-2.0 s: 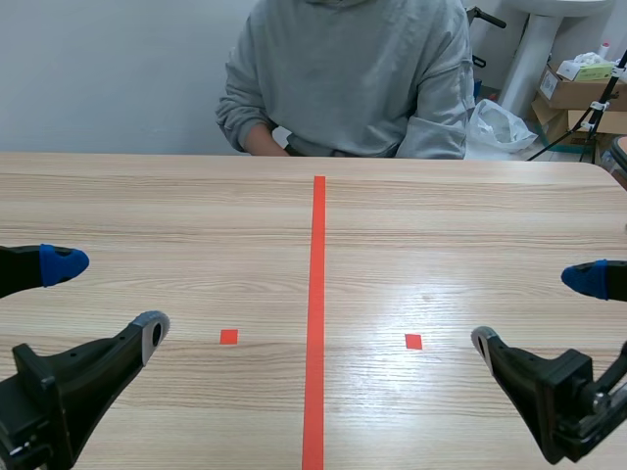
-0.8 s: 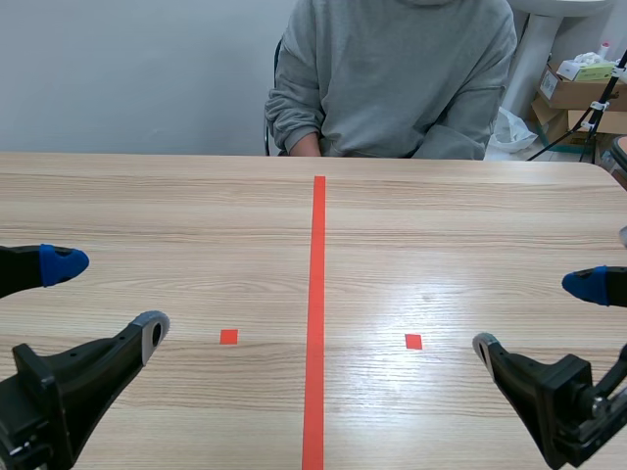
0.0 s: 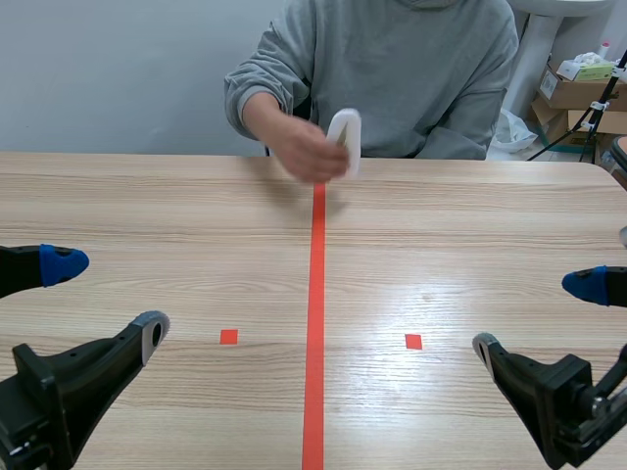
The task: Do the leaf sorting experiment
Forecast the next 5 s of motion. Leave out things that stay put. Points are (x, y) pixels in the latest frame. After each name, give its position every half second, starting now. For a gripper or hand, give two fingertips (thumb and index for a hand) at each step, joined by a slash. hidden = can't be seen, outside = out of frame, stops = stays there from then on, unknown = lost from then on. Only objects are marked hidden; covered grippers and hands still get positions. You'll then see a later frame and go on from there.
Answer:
white card with brown fern leaf: (344, 145) (316, 257) stops
hand on the left: (334, 140)/(348, 153) (302, 229)/(308, 275) (303, 213)/(269, 270) (339, 160)/(318, 203) (374, 108)/(368, 135) (383, 104)/(395, 127) outside outside outside outside outside
robot's right gripper: (482, 343)/(564, 287) (482, 343)/(564, 287) (482, 343)/(564, 287) (482, 343)/(564, 287) (482, 343)/(564, 287) (482, 344)/(564, 288) (499, 330)/(577, 270) (429, 286)/(477, 235) (312, 262)/(354, 219) (282, 294)/(322, 245) (291, 275)/(312, 251)

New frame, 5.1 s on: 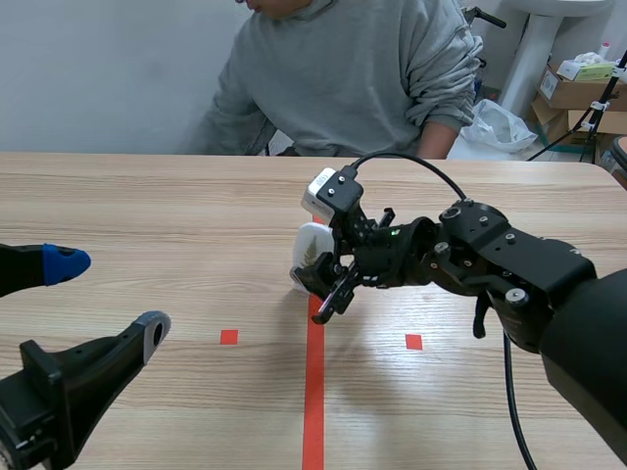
white card with brown fern leaf: (315, 259) (312, 266) (364, 255) (477, 228) (522, 211) (524, 209) (580, 226) (569, 232) stops
robot's right gripper: (294, 272)/(309, 253) (299, 265)/(303, 260) (319, 259)/(322, 256) (514, 207)/(518, 206) (501, 196)/(505, 196) (516, 202)/(520, 202) (570, 212)/(585, 211) (542, 221)/(599, 216) (542, 290)/(608, 280) (515, 326)/(588, 280) (484, 332)/(550, 271)

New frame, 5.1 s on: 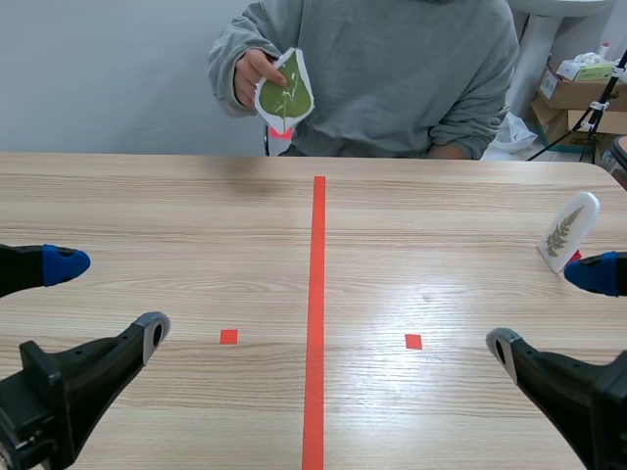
broad green leaf card with pink base: (284, 94) (317, 217) (321, 261) stops
dark green oval leaf card with lime base: hidden hidden hidden hidden (307, 132) hidden (223, 155) (228, 152) hidden hidden hidden
hand on the left: (279, 69)/(285, 83) (313, 187)/(319, 210) (317, 217)/(309, 232) (331, 165)/(321, 172) outside outside outside outside outside outside outside
hand on the right: outside outside outside outside (322, 116)/(299, 147) (279, 138)/(264, 159) (237, 149)/(228, 164) (232, 142)/(222, 160) (253, 148)/(243, 167) outside outside
robot's left gripper: (92, 266)/(161, 314) (92, 266)/(161, 314) (92, 266)/(161, 314) (92, 266)/(161, 314) (92, 266)/(161, 314) (92, 266)/(161, 314) (98, 268)/(167, 316) (184, 235)/(228, 276) (295, 232)/(327, 282) (312, 238)/(345, 288) (317, 257)/(329, 276)
robot's right gripper: (494, 339)/(562, 277) (506, 327)/(576, 268) stops

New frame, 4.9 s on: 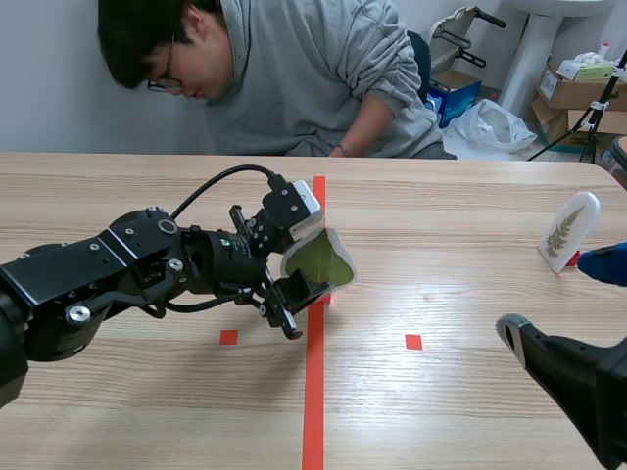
broad green leaf card with pink base: (319, 264) (319, 261) (245, 246) (143, 225) (56, 207) (42, 221) (45, 224) stops
green fern card with mint base: hidden hidden hidden hidden hidden hidden hidden (271, 106) (295, 167) (315, 215) (315, 215)
hand on the left: outside outside outside outside outside outside outside (312, 111)/(275, 126) (344, 160)/(306, 164) (369, 199)/(331, 194) outside
robot's left gripper: (313, 255)/(330, 281) (323, 266)/(323, 266) (281, 252)/(281, 252) (83, 207)/(83, 207) (43, 197)/(43, 197) (48, 226)/(48, 226) (11, 216)/(76, 218) outside/(18, 258) outside/(56, 291) (12, 285)/(85, 341) (12, 279)/(85, 335)

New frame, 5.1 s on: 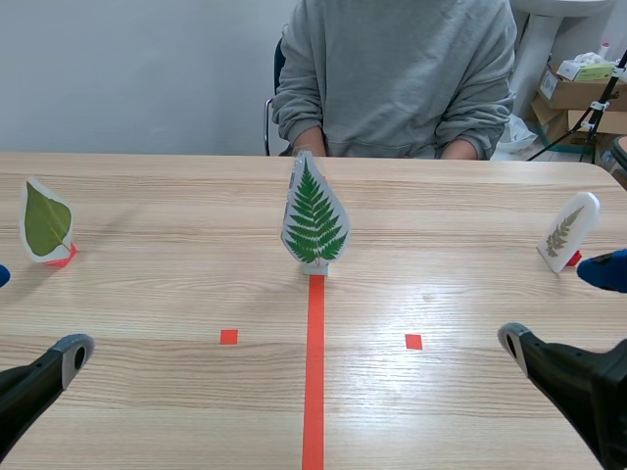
green fern card with mint base: (315, 215) (315, 215) (315, 215) (315, 215) (315, 215) (315, 215) (315, 215) (314, 216) (311, 222) (309, 226) (394, 222)
robot's right gripper: (508, 335)/(577, 276) (508, 335)/(577, 276) (508, 335)/(577, 276) (513, 347)/(582, 284) (535, 323)/(600, 273) (418, 252)/(459, 219) (303, 254)/(337, 221) (276, 249)/(304, 220) (292, 244)/(300, 235) (296, 245)/(296, 244) (364, 228)/(364, 227)

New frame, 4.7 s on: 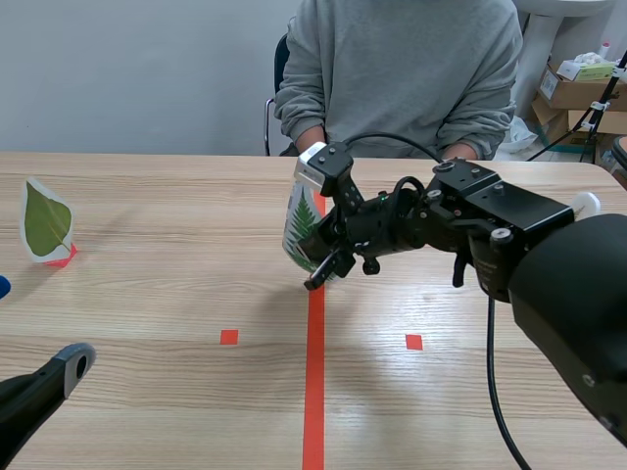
green fern card with mint base: (310, 226) (434, 221) (541, 222) (581, 235) (579, 245) stops
dark green oval leaf card with lime base: hidden hidden hidden hidden hidden hidden hidden hidden hidden (305, 201) (320, 251)
hand on the left: outside outside outside outside outside outside outside outside outside (332, 238)/(295, 246) (350, 290)/(268, 295)
hand on the right: outside outside outside outside outside (388, 158)/(378, 170) (399, 10)/(391, 11) (392, 7)/(385, 0) outside outside outside
robot's left gripper: (13, 290)/(87, 344) (13, 290)/(87, 344) (13, 290)/(87, 344) (13, 290)/(87, 344) (13, 290)/(87, 344) (13, 290)/(87, 344) (13, 290)/(87, 344) (13, 296)/(87, 350) (16, 261)/(91, 314) stops
robot's right gripper: (298, 246)/(298, 246) (421, 223)/(421, 223) (581, 210)/(581, 210) (570, 222)/(571, 222) (556, 244)/(572, 243) (529, 251)/(598, 248) (541, 330)/(611, 302) (529, 330)/(597, 276) (464, 331)/(529, 265) stops

